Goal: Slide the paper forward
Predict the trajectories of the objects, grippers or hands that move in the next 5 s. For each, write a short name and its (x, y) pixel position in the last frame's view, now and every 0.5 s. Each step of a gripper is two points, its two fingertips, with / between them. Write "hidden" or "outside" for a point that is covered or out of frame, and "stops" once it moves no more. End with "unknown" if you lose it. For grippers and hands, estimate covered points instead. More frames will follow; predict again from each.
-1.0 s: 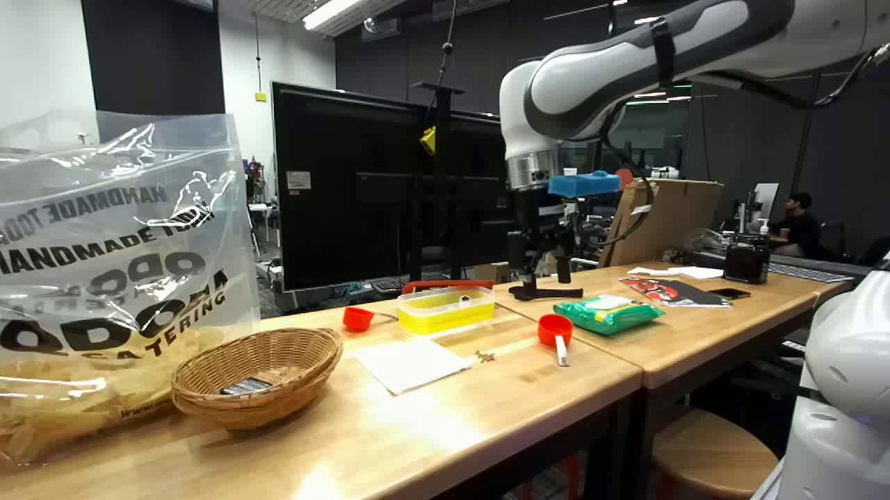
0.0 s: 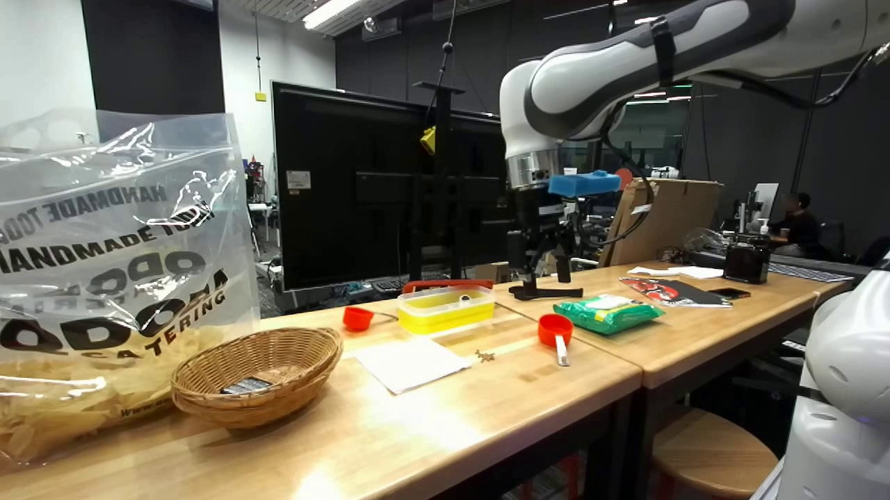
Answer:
gripper: (563, 282)/(533, 294) (563, 282)/(533, 294) (563, 285)/(532, 297) (550, 277)/(523, 291) (520, 279)/(492, 290) (489, 301)/(457, 308) (459, 330)/(420, 332) (453, 333)/(412, 334) (467, 345)/(426, 348) stops

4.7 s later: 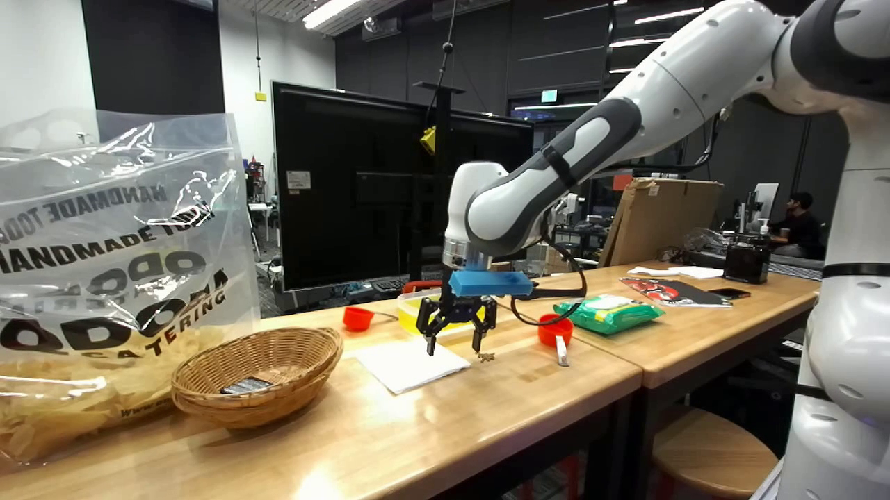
white paper napkin: (412, 364) (412, 364) (405, 364) (398, 364) (402, 364) (412, 365) (427, 367) (466, 368) (505, 369) (534, 370) (538, 371)
small brown scraps: (484, 356) (484, 356) (484, 356) (484, 356) (484, 356) (484, 356) (485, 355) (495, 354) (504, 352) stops
gripper: (473, 348)/(432, 352) (465, 351)/(424, 355) (457, 356)/(420, 360) (444, 357)/(432, 359) (439, 358)/(438, 358) (449, 360)/(449, 360) (461, 361)/(460, 361) (486, 361)/(486, 361) (533, 360)/(533, 360) (582, 350)/(570, 353) (602, 337)/(569, 346)

